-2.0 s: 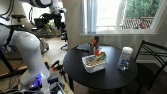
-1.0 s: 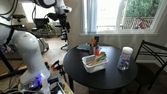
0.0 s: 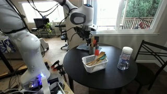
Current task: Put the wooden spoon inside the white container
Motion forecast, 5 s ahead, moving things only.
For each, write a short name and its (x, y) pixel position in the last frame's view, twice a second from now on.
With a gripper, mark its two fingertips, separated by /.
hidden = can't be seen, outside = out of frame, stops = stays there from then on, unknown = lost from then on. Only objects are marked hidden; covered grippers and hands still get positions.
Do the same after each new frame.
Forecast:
gripper: (87, 45)/(83, 41) (93, 45)/(89, 41) (95, 44)/(90, 40) (95, 44)/(91, 40) (102, 47)/(96, 43) (106, 47)/(99, 45) (105, 44)/(98, 44) (104, 42)/(98, 43) (104, 42)/(98, 43) (102, 44)/(97, 44) (102, 46)/(97, 46)

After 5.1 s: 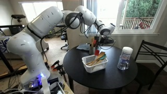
dark wooden spoon: (94, 47) (94, 47) (94, 47) (94, 47) (94, 47) (94, 47) (94, 47) (94, 46) (94, 46) (96, 42) (96, 41)
gripper: (102, 46)/(97, 47) (100, 45)/(96, 45) (99, 45)/(95, 45) (99, 45)/(95, 46) (98, 45)/(94, 45) (96, 45)/(94, 46) (96, 46)/(95, 46) (96, 45)/(96, 45) (98, 41)/(98, 41) (99, 36)/(99, 36) (98, 34)/(98, 34)

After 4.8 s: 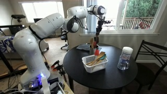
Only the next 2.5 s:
dark wooden spoon: (96, 41) (95, 41) (95, 45) (94, 48) (94, 52) (94, 57)
gripper: (98, 35)/(98, 35) (98, 35)/(98, 35) (99, 39)/(98, 39) (98, 44)/(97, 44) (97, 47)/(97, 47) (98, 47)/(96, 46)

